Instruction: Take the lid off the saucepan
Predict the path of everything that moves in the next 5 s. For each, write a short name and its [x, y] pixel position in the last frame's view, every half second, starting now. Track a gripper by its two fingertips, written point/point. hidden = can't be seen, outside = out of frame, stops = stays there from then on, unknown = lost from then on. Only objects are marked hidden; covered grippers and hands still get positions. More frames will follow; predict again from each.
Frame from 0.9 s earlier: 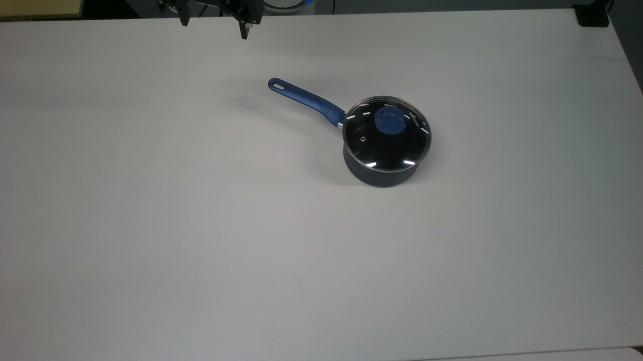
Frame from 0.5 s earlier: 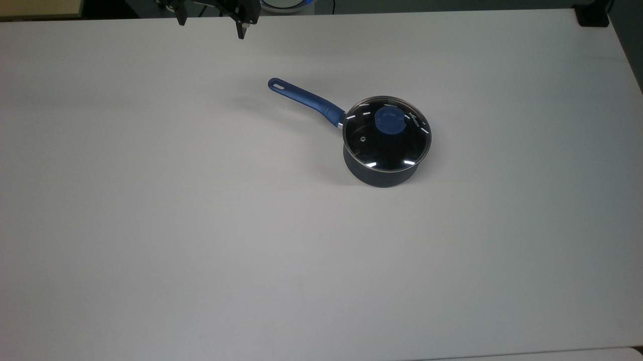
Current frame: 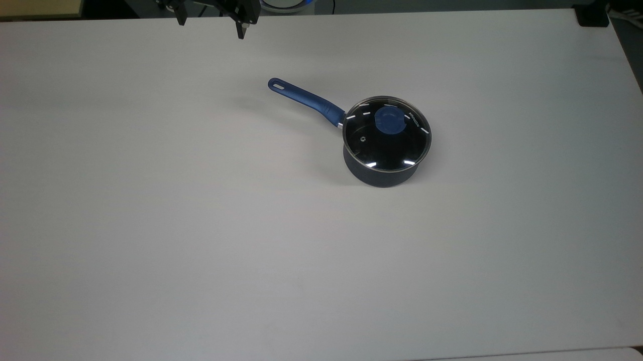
black two-finger gripper: [182, 25]/[241, 38] [181, 24]/[240, 38] [177, 23]/[236, 37] [176, 26]/[235, 40] [196, 63]/[255, 74] [266, 94]/[325, 96] [334, 104]/[391, 102] [356, 114]/[412, 112] [366, 122]/[420, 121] [364, 127]/[416, 126] [368, 129]/[417, 128]

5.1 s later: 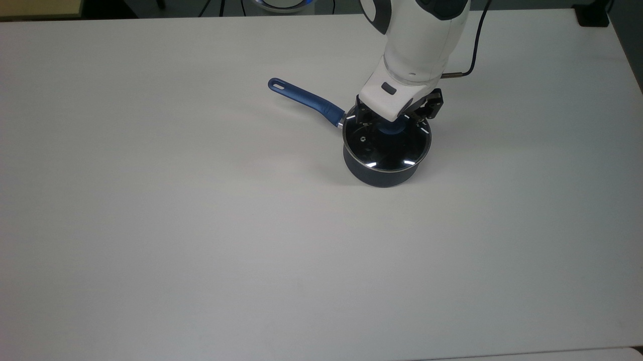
glass lid with blue knob: [387, 132] [389, 132] [390, 132] [391, 130] [363, 117] [264, 124] [213, 157] [220, 165] stops
black two-finger gripper: [370, 129]/[417, 128] [380, 128]/[412, 127] [381, 127]/[411, 126] [381, 122]/[411, 121] [351, 102]/[383, 100] [244, 118]/[279, 118] [192, 152]/[226, 155] [200, 162]/[233, 165] [200, 163]/[237, 166] [192, 155]/[240, 159] [190, 118]/[245, 123]

